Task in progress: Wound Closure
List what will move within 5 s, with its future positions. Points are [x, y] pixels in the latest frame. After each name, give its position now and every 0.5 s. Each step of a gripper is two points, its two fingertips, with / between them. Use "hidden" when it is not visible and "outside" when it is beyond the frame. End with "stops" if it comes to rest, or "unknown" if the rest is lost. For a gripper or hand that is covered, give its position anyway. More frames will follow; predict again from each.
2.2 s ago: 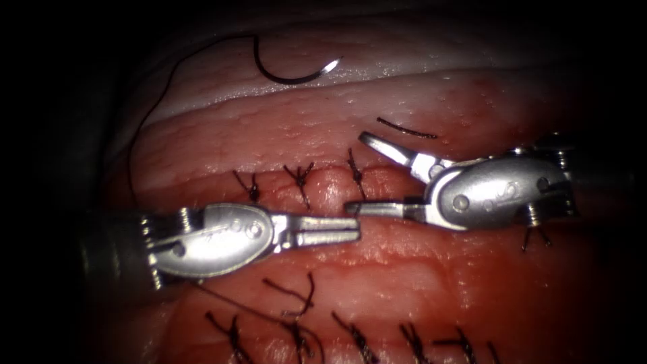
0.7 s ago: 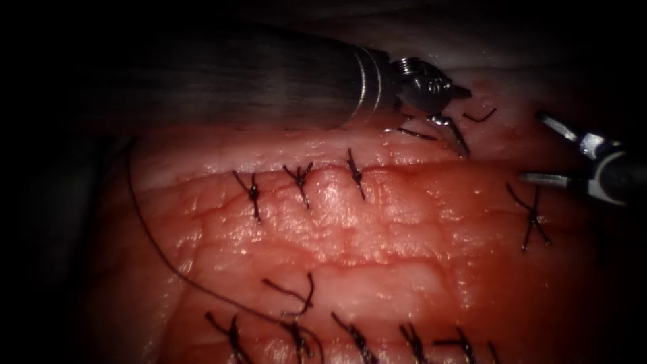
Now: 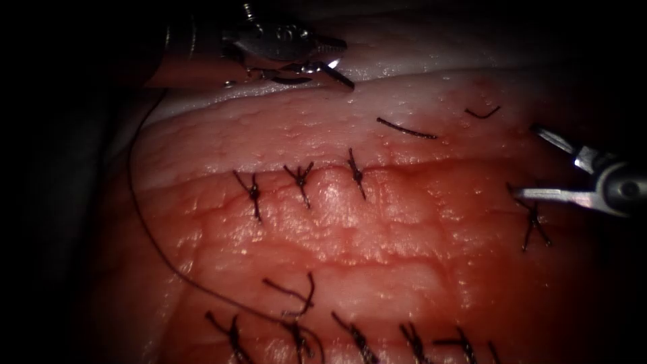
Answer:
curved suture needle: [290, 70] [290, 70] [288, 65] [314, 51] [315, 51] [313, 60] [305, 66] [312, 80] [330, 103] [347, 120] [362, 130]
long black suture thread: [157, 207] [157, 207] [159, 205] [160, 180] [160, 180] [156, 180] [153, 180] [159, 176] [170, 170] [181, 163] [191, 153]
left gripper: [347, 45]/[354, 87] [324, 50]/[333, 86] [321, 67]/[323, 80] [361, 63]/[362, 82] [362, 66]/[365, 87] [362, 79]/[363, 101] [356, 86]/[357, 110] [361, 107]/[362, 131] [378, 138]/[377, 163] [392, 165]/[390, 190] [404, 186]/[401, 209]
right gripper: [534, 128]/[511, 192] [522, 132]/[502, 198] [490, 149]/[479, 216] [399, 198]/[399, 209] [345, 169]/[344, 179] [323, 196]/[323, 206] [325, 221]/[325, 232] [364, 208]/[362, 224] [415, 169]/[413, 193] [432, 143]/[435, 171] [398, 137]/[412, 162]

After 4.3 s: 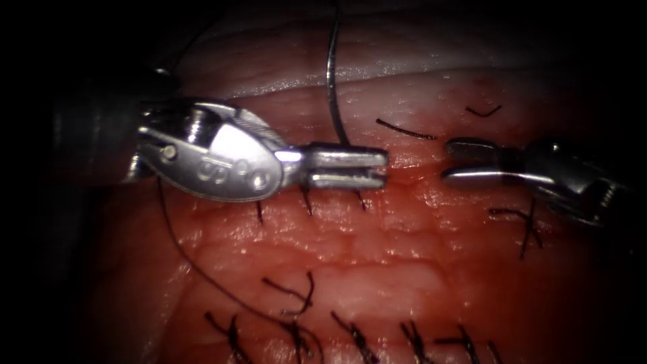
curved suture needle: [341, 116] [356, 126] [371, 136] [383, 144] [386, 149] [407, 149] [429, 142] [430, 126] [418, 113] [403, 112] [396, 115]
long black suture thread: [177, 167] [187, 157] [196, 147] [203, 142] [203, 142] [218, 135] [237, 128] [250, 126] [264, 125] stops
left gripper: [387, 157]/[385, 182] [399, 178]/[396, 201] [411, 199]/[408, 220] [422, 214]/[418, 236] [426, 220]/[422, 242] [415, 167]/[406, 259] [415, 168]/[411, 231] [412, 202]/[414, 212] [403, 216]/[404, 225] [398, 227]/[399, 237] [395, 230]/[396, 240]
right gripper: [446, 146]/[444, 175] [412, 140]/[421, 166] [377, 134]/[399, 156] [351, 132]/[380, 151] [348, 143]/[364, 152] [371, 128]/[380, 138] [399, 105]/[406, 121] [407, 84]/[410, 103] [400, 72]/[399, 91] [385, 74]/[383, 94] [378, 81]/[376, 101]

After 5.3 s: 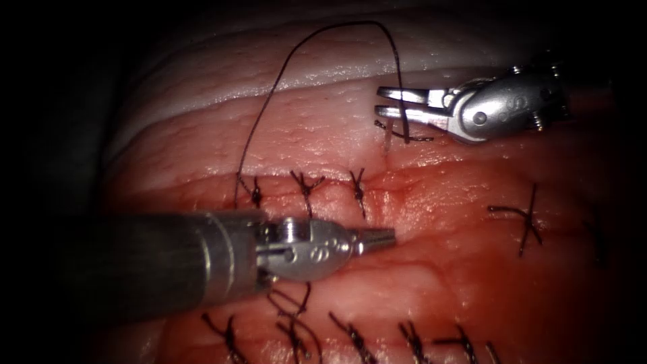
curved suture needle: [395, 121] [391, 167] [383, 194] [389, 187] [391, 192] [388, 200] [387, 205] [387, 205] [391, 202] [394, 198] [396, 187]
long black suture thread: [266, 123] [265, 147] [263, 157] [263, 152] [263, 152] [262, 156] [261, 160] [261, 159] [262, 155] [263, 151] [264, 145]
short bent thread scrap: hidden [480, 115] [476, 125] [477, 139] [475, 152] [472, 159] [470, 164] [471, 163] [475, 155] [479, 146] [481, 134]
slightly curved thread scrap: [403, 135] [398, 146] hidden hidden hidden hidden hidden hidden hidden [407, 172] [409, 164]
left gripper: [394, 232]/[395, 242] [386, 225]/[387, 236] [385, 223]/[386, 234] [382, 222]/[383, 233] [382, 222]/[383, 233] [380, 222]/[381, 233] [378, 222]/[379, 233] [375, 222]/[376, 233] [370, 221]/[371, 232] [364, 221]/[365, 231] [380, 223]/[381, 233]
right gripper: [377, 91]/[375, 110] [369, 138]/[368, 156] [363, 168]/[361, 185] [370, 160]/[368, 178] [369, 167]/[366, 184] [364, 177]/[363, 194] [361, 183]/[360, 200] [367, 181]/[366, 204] [384, 171]/[385, 209] [401, 161]/[403, 214] [431, 121]/[432, 186]

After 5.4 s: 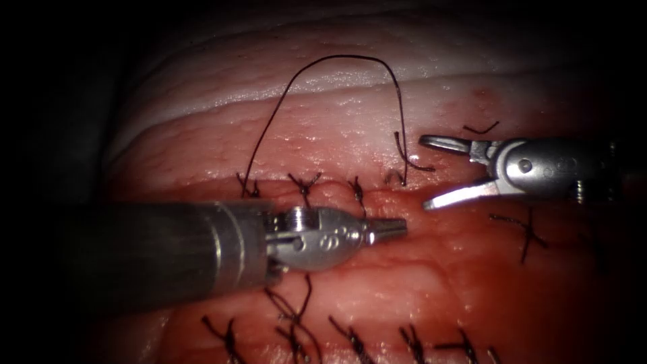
curved suture needle: [397, 180] [394, 181] [390, 172] [393, 164] [398, 150] [398, 143] [388, 146] [379, 149] [380, 147] [383, 143] [386, 160]
long black suture thread: [264, 142] [262, 145] [262, 140] [263, 135] [269, 126] [272, 122] [273, 124] stops
slightly curved thread scrap: [409, 158] [407, 152] [407, 150] [407, 149] [408, 144] [408, 141] stops
left gripper: [405, 221]/[406, 232] [387, 246]/[388, 256] [388, 248]/[389, 257] [389, 247]/[390, 257] [394, 242]/[395, 251] [396, 238]/[397, 247] stops
right gripper: [420, 141]/[426, 206] [393, 154]/[399, 215] [374, 151]/[375, 186] [367, 145]/[366, 165] [372, 130]/[370, 150] [371, 119]/[369, 139] [360, 116]/[359, 133] [349, 113]/[350, 128] [350, 106]/[351, 122] [355, 96]/[355, 110] [359, 110]/[358, 124]

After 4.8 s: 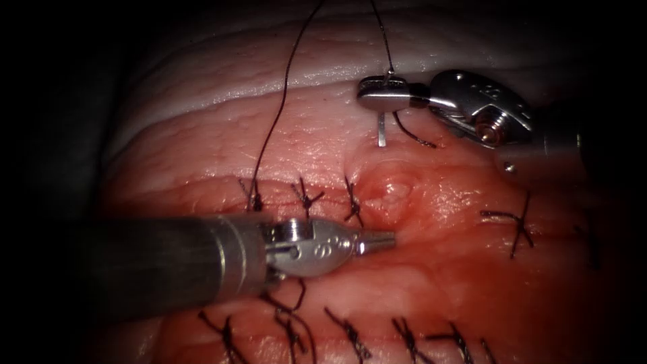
curved suture needle: [383, 141] [389, 188] [390, 192] [386, 174] [388, 181] [391, 195] [392, 194] [392, 184] [398, 184] [416, 185] [422, 71]
long black suture thread: [277, 123] [275, 131] [274, 133] [274, 128] [273, 131] [271, 137] [264, 143] [256, 152] [258, 157] [263, 172] [308, 172]
left gripper: [395, 235]/[395, 244] [393, 239]/[393, 248] [391, 237]/[391, 246] [388, 237]/[388, 246] [389, 237]/[389, 246] [386, 235]/[386, 245] [392, 220]/[393, 238] [405, 198]/[407, 230] [430, 202]/[431, 220] [451, 200]/[451, 218] [468, 88]/[469, 115]
right gripper: [359, 86]/[357, 100] [359, 147]/[359, 160] [361, 137]/[365, 171] [364, 103]/[368, 136] [363, 112]/[363, 126] [369, 129]/[372, 156] [399, 129]/[406, 166] [445, 122]/[452, 160] [443, 137]/[449, 173] [449, 150]/[453, 181] [451, 163]/[452, 183]

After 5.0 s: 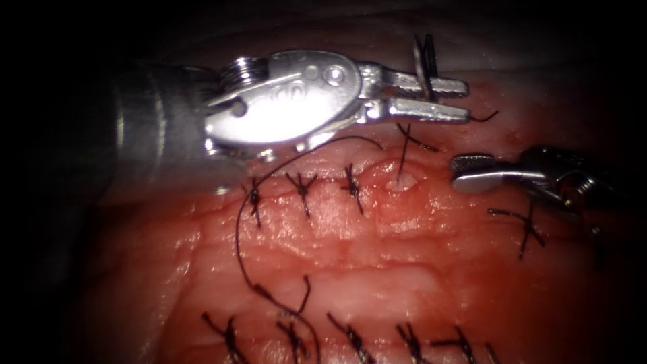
curved suture needle: [422, 71] [414, 113] [406, 174] [411, 179] [415, 185] [423, 184] [437, 175] [434, 181] [422, 175] [406, 164] [391, 162]
long black suture thread: [308, 172] [329, 177] [318, 187] [320, 187] [321, 187] [324, 185] [331, 178] [332, 181] [330, 184] [328, 186] [324, 189]
slightly curved thread scrap: [411, 136] [411, 136] [411, 136] [411, 136] [411, 136] [411, 136] [411, 136] [410, 136] [407, 138] [404, 143] [399, 149]
left gripper: [468, 88]/[469, 115] [448, 140]/[448, 164] [439, 212]/[437, 232] [437, 195]/[433, 243] [436, 178]/[430, 254] [425, 173]/[421, 250] [395, 190]/[398, 201] [389, 185]/[389, 193] [381, 198]/[377, 209] [377, 199]/[369, 220] [373, 198]/[364, 230]
right gripper: [451, 163]/[452, 183] [459, 158]/[467, 173] [436, 149]/[452, 158] [417, 155]/[427, 164] [397, 162]/[402, 170] [388, 157]/[389, 166] [407, 128]/[409, 144] [406, 130]/[408, 148] [398, 122]/[400, 142] [389, 111]/[389, 130] [377, 113]/[373, 133]

